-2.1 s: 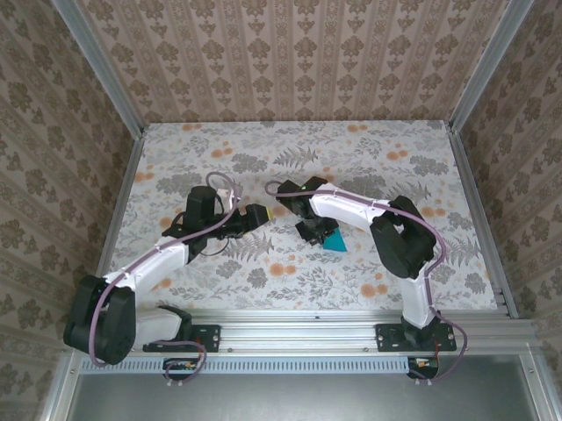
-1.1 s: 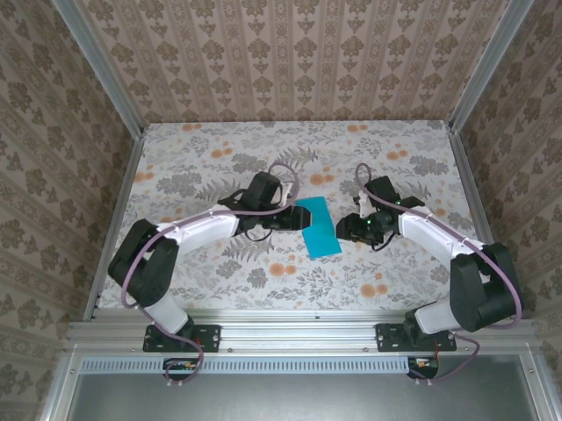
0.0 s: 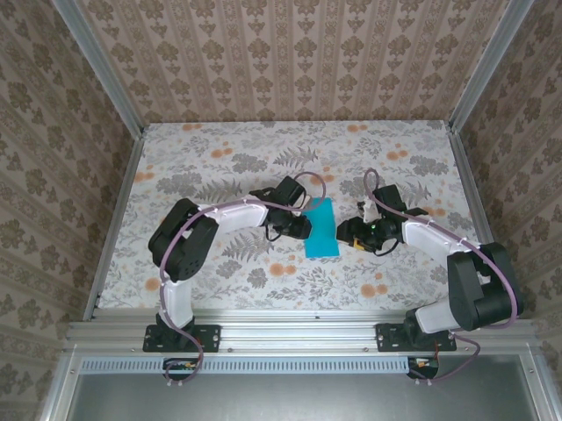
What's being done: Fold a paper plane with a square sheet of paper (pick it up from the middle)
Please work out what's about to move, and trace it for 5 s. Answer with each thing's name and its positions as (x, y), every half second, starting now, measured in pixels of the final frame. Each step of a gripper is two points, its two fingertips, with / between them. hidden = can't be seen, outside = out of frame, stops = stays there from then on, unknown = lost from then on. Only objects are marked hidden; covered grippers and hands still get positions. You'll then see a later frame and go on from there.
robot's left gripper: (299, 232)/(306, 234) (308, 223)/(312, 224) (307, 234)/(310, 234) (308, 234)/(309, 234) (308, 234)/(309, 234) (308, 234)/(309, 234) (308, 234)/(309, 234) (308, 234)/(310, 234) (307, 233)/(309, 233) (305, 221)/(310, 221) (306, 225)/(309, 225)
robot's right gripper: (336, 237)/(349, 243) (338, 234)/(349, 240) (336, 237)/(346, 244) (332, 241)/(342, 248) (328, 241)/(336, 246) (326, 237)/(328, 238) (318, 232)/(319, 233) stops

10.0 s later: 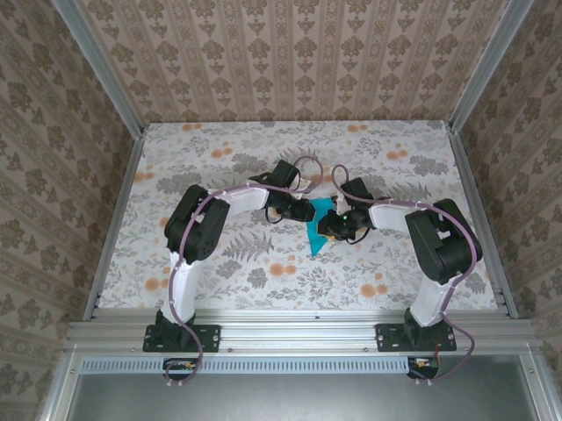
robot's left gripper: (306, 218)/(311, 218) (305, 219)/(310, 220) (306, 219)/(311, 220) (305, 218)/(313, 220) (303, 228)/(310, 232) (304, 229)/(310, 234) (304, 229)/(310, 234) (303, 228)/(309, 234) (303, 228)/(309, 234) (304, 229)/(310, 234) (306, 222)/(314, 228)
robot's right gripper: (318, 233)/(322, 235) (320, 232)/(324, 234) (321, 231)/(325, 233) (321, 231)/(325, 233) (320, 232)/(324, 233) (319, 233)/(323, 235) (318, 232)/(321, 233) (328, 221)/(331, 223) (327, 221)/(330, 223) (330, 224)/(333, 226) (331, 225)/(334, 226)

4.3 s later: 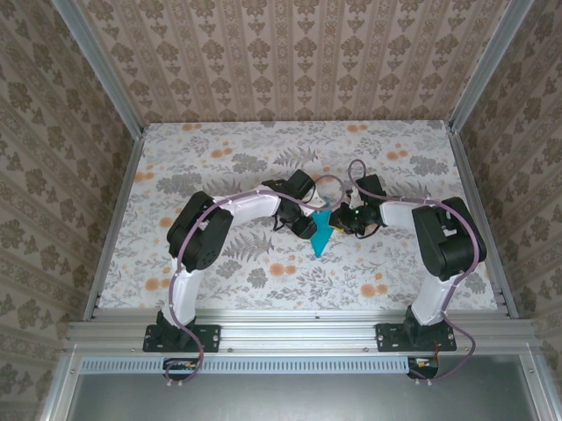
robot's left gripper: (303, 228)/(309, 234) (304, 228)/(311, 234) (309, 214)/(316, 218) (326, 235)/(329, 237) (324, 244)/(327, 246) (323, 245)/(325, 247) (322, 246)/(324, 247) (322, 246)/(324, 248) (322, 247)/(324, 249) (319, 252)/(321, 254) (312, 259)/(314, 261)

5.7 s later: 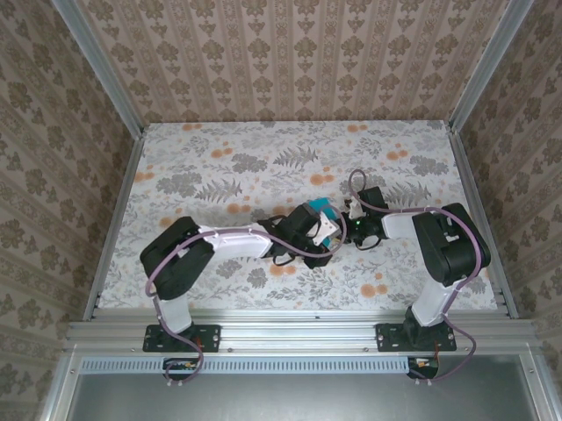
robot's left gripper: (327, 256)/(329, 258) (327, 259)/(328, 260) (326, 248)/(328, 250) (322, 253)/(324, 254) (324, 256)/(326, 258) (324, 262)/(326, 264) (327, 242)/(329, 244) (328, 247)/(330, 248) (330, 255)/(331, 257) (328, 265)/(329, 266) (327, 265)/(328, 266)

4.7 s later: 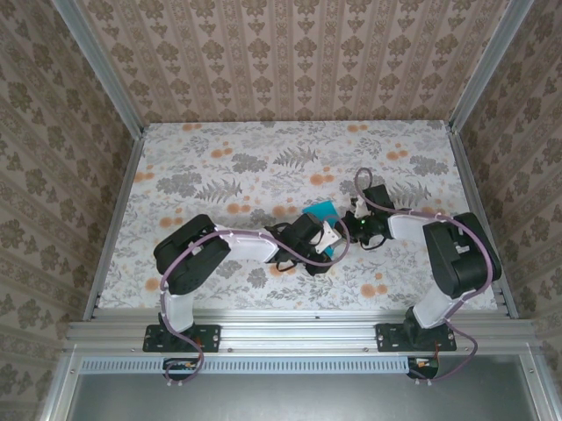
turquoise paper sheet: (323, 228) (323, 226) (326, 225) (328, 223) (334, 222) stops
robot's left gripper: (328, 264)/(329, 266) (327, 265)/(328, 266) (327, 265)/(328, 266) (331, 252)/(333, 253) (341, 232)/(343, 233) (331, 232)/(333, 233) (330, 233)/(331, 233) (330, 232)/(331, 233) (331, 231)/(331, 231) (330, 229)/(331, 230) (326, 228)/(326, 229)
robot's right gripper: (332, 233)/(334, 234) (329, 232)/(331, 233) (337, 224)/(340, 226) (334, 223)/(337, 225) (345, 214)/(349, 217) (344, 214)/(351, 219) (343, 215)/(350, 220) (339, 218)/(345, 222) (338, 222)/(340, 223) (343, 226)/(343, 226) (344, 228)/(344, 228)

